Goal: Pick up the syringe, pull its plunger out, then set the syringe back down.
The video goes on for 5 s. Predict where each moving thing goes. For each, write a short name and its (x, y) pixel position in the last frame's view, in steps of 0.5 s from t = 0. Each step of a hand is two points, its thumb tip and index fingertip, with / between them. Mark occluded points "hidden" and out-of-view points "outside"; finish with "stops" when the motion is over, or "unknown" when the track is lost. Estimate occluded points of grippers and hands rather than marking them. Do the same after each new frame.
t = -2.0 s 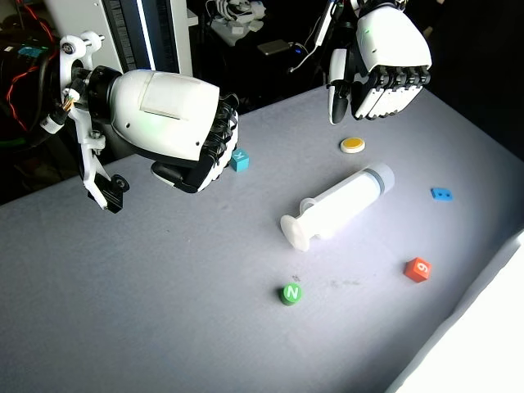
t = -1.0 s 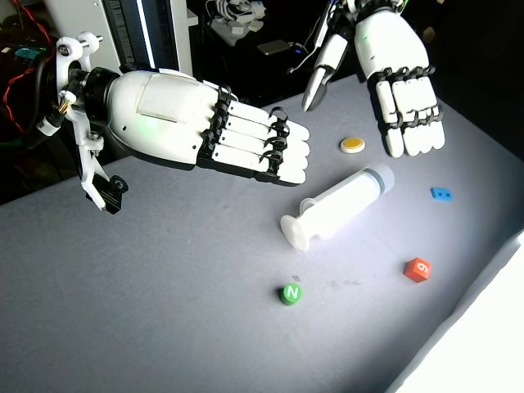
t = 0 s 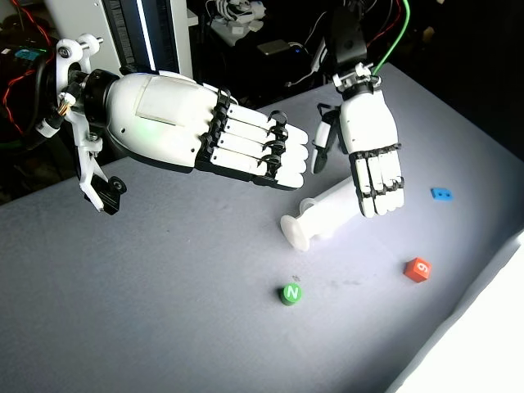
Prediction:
large white plastic syringe: (338, 205) (338, 205) (338, 205) (337, 204) (329, 197) (316, 185) (320, 170) (321, 163) (324, 161) (327, 159) (328, 158)
left robot hand: (252, 120)/(307, 138) (252, 121)/(307, 138) (252, 120)/(307, 138) (253, 120)/(308, 137) (254, 119)/(309, 137) (255, 116)/(316, 147) (253, 121)/(328, 178) (254, 138)/(327, 193) (260, 144)/(335, 201) (270, 152)/(350, 193) (279, 164)/(353, 211)
right robot hand: (314, 173)/(368, 216) (316, 185)/(365, 229) (322, 191)/(365, 237) (321, 194)/(358, 231) (315, 187)/(343, 215) (308, 167)/(330, 206) (308, 154)/(336, 197) (304, 149)/(336, 191) (305, 148)/(340, 188) stops

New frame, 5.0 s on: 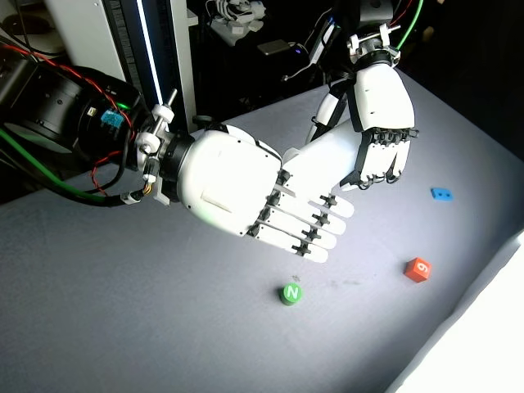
large white plastic syringe: (328, 158) (328, 158) (324, 159) (316, 160) (314, 160) (311, 161) (307, 162) (302, 166) (297, 170) (297, 172) (296, 176)
left robot hand: (279, 164)/(353, 211) (282, 170)/(345, 217) (278, 173)/(309, 205) (269, 173)/(296, 205) (261, 176)/(287, 210) (252, 180)/(277, 214) (243, 184)/(267, 218) (232, 190)/(254, 225) (224, 196)/(243, 233) (232, 192)/(263, 287) (237, 185)/(275, 314)
right robot hand: (308, 147)/(342, 188) (308, 147)/(343, 189) (305, 146)/(339, 188) (299, 143)/(332, 188) (300, 143)/(332, 188) (301, 142)/(333, 188) (301, 142)/(333, 188) (303, 142)/(335, 188) (304, 142)/(337, 188) (308, 142)/(342, 187) (309, 145)/(341, 188)

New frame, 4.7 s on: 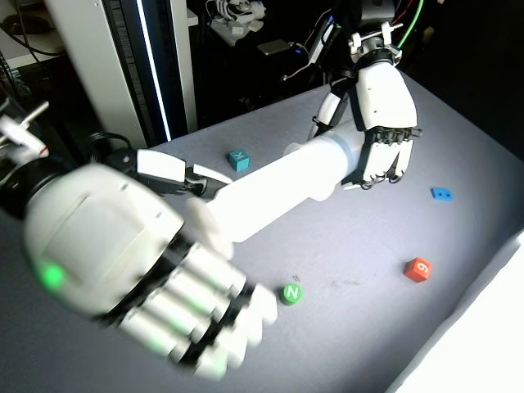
large white plastic syringe: (297, 172) (295, 179) (292, 186) (289, 192) (287, 196) (285, 199) (286, 205) (291, 214) (289, 209) stops
left robot hand: (237, 190)/(273, 313) (237, 181)/(276, 315) (238, 173)/(278, 316) (238, 167)/(279, 318) (239, 169)/(278, 318) (239, 172)/(277, 319) (239, 174)/(277, 320) (239, 175)/(277, 320) (240, 168)/(276, 321) (240, 171)/(253, 306) (230, 195)/(221, 259)
right robot hand: (309, 142)/(344, 187) (308, 147)/(340, 189) (307, 152)/(336, 192) (305, 157)/(332, 195) (300, 163)/(330, 202) (296, 169)/(327, 208) (293, 175)/(331, 215) (292, 182)/(344, 223) (271, 158)/(356, 220) (283, 139)/(361, 184) (321, 132)/(361, 140)

